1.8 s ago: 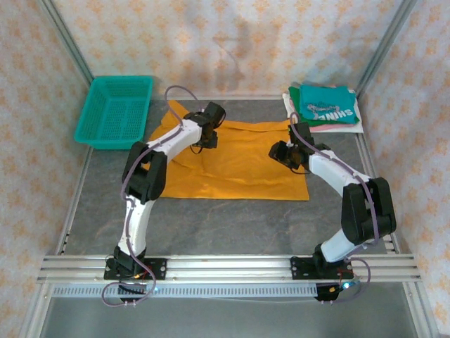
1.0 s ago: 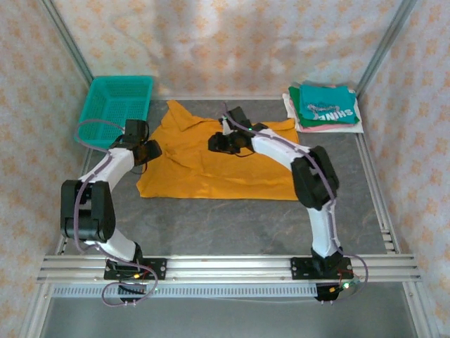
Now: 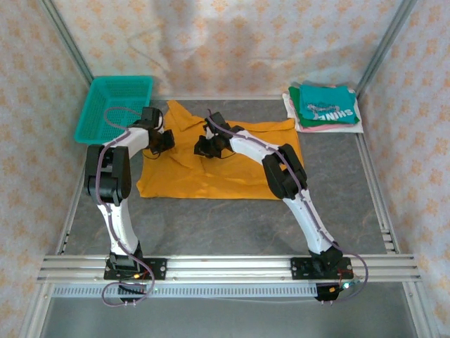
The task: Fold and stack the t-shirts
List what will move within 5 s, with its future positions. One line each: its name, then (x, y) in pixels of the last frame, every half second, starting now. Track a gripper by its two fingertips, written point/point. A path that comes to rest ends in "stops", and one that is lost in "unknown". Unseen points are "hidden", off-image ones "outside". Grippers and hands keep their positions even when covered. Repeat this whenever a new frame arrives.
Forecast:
robot's left gripper: (171, 145)/(172, 145) (166, 145)/(166, 145) (170, 132)/(170, 132) (156, 143)/(166, 141) (147, 180)/(158, 177) (149, 190)/(149, 190) (148, 192)/(148, 192) (146, 193)/(146, 193) (148, 195)/(148, 195) (148, 195)/(148, 195) (144, 187)/(144, 187)
robot's right gripper: (193, 154)/(195, 155) (197, 155)/(197, 155) (199, 150)/(199, 150) (205, 148)/(207, 148) (232, 162)/(239, 161) (273, 172)/(280, 174) (273, 175)/(279, 178) (269, 179)/(273, 181) (273, 178)/(273, 178) (277, 171)/(277, 171) (275, 169)/(284, 173)

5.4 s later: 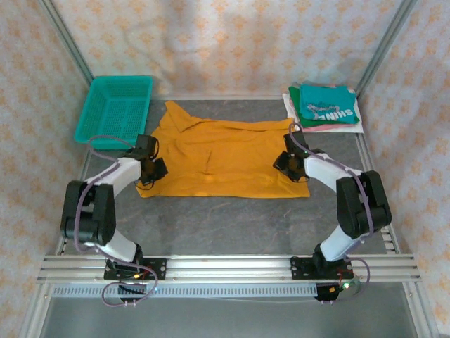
orange t-shirt: (220, 158) (221, 165) stops
robot's left gripper: (160, 174)/(160, 174) (161, 185)/(161, 185) (153, 145)/(166, 138) (163, 131)/(177, 124) (169, 128)/(181, 122) (173, 126)/(178, 124) (174, 126)/(176, 125) (173, 123)/(173, 123) (172, 134)/(178, 132) (177, 130)/(177, 130) (179, 118)/(179, 118)
robot's right gripper: (276, 167)/(285, 170) (278, 177)/(286, 181) (278, 154)/(288, 158) (267, 133)/(278, 136) (266, 134)/(277, 137) (266, 136)/(276, 139) (265, 136)/(276, 139) stops

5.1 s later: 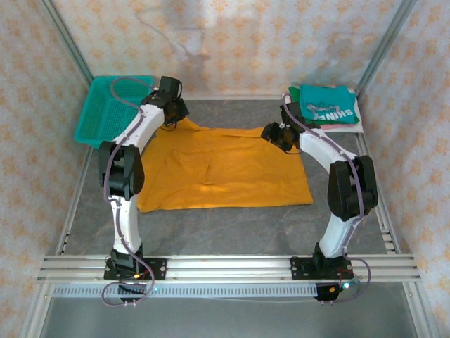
robot's left gripper: (180, 114)/(180, 114) (193, 131)/(193, 131) (182, 154)/(191, 153) (164, 157)/(173, 154) (175, 166)/(179, 164) (175, 149)/(175, 149) (173, 144)/(173, 144) (171, 143)/(171, 143) (166, 138)/(166, 138) (163, 148)/(163, 148) (161, 155)/(161, 155)
robot's right gripper: (262, 137)/(273, 140) (263, 137)/(273, 140) (263, 137)/(273, 140) (263, 137)/(273, 140) (263, 137)/(274, 140) (280, 121)/(291, 125) (280, 119)/(290, 122) (282, 127)/(283, 127) (288, 123)/(288, 123) (292, 134)/(292, 134) (293, 137)/(293, 137)

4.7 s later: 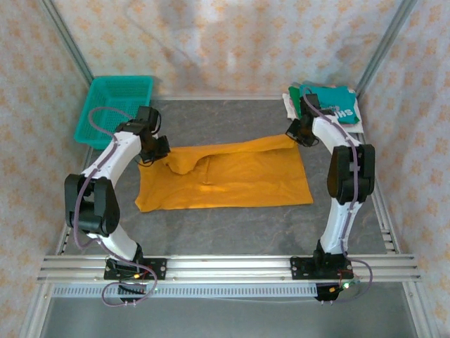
robot's left gripper: (163, 155)/(163, 155) (162, 156)/(162, 156) (162, 158)/(162, 158) (161, 169)/(161, 169) (155, 179)/(163, 177) (166, 182)/(176, 179) (171, 187)/(171, 187) (162, 183)/(167, 181) (165, 196)/(170, 194) (165, 192)/(167, 191) (167, 169)/(167, 169)
robot's right gripper: (292, 138)/(292, 138) (293, 141)/(293, 141) (296, 141)/(296, 141) (297, 153)/(297, 153) (298, 161)/(304, 163) (288, 156)/(295, 158) (283, 163)/(290, 165) (228, 173)/(235, 171) (206, 187)/(212, 184) stops

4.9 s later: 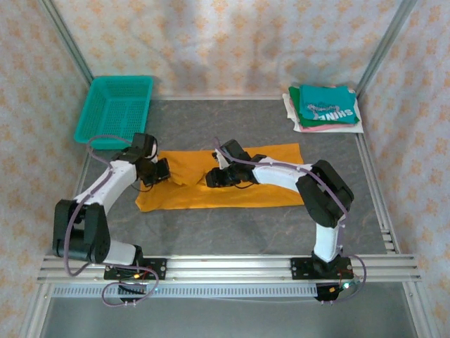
robot's left gripper: (167, 176)/(167, 176) (170, 165)/(170, 165) (170, 159)/(170, 159) (170, 159)/(170, 159) (164, 162)/(164, 162) (160, 173)/(160, 173) (153, 183)/(158, 181) (145, 171)/(152, 167) (148, 173)/(157, 167) (155, 164)/(155, 164) (151, 143)/(151, 143)
robot's right gripper: (206, 185)/(211, 182) (189, 187)/(195, 184) (180, 181)/(187, 179) (186, 175)/(186, 175) (187, 175)/(187, 175) (194, 181)/(194, 181) (204, 184)/(209, 185) (203, 173)/(209, 173) (223, 168)/(229, 168) (243, 168)/(249, 170) (246, 166)/(252, 168)

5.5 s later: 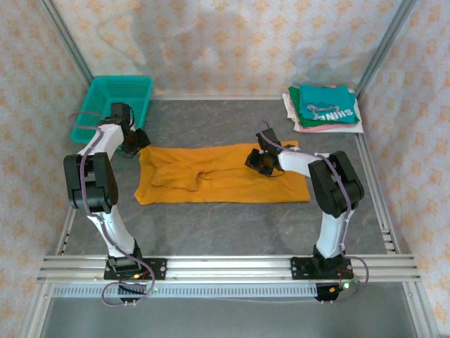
orange t-shirt: (222, 174) (224, 175) (225, 175) (226, 174) (227, 171) (229, 170) (229, 170) (229, 171) stops
robot's left gripper: (142, 148)/(147, 144) (146, 159)/(156, 153) (161, 155)/(164, 153) (163, 147)/(163, 147) (159, 141)/(161, 140) (157, 135)/(167, 129) (174, 152)/(184, 148) (176, 190)/(178, 190) (174, 182)/(176, 181) (181, 160)/(183, 159) (184, 156)/(185, 156)
robot's right gripper: (247, 165)/(252, 167) (250, 166)/(257, 168) (252, 166)/(259, 168) (253, 165)/(260, 168) (261, 162)/(268, 164) (264, 158)/(273, 161) (288, 149)/(297, 153) (295, 168)/(297, 168) (295, 167)/(300, 169) (285, 150)/(291, 151) (286, 162)/(291, 163)

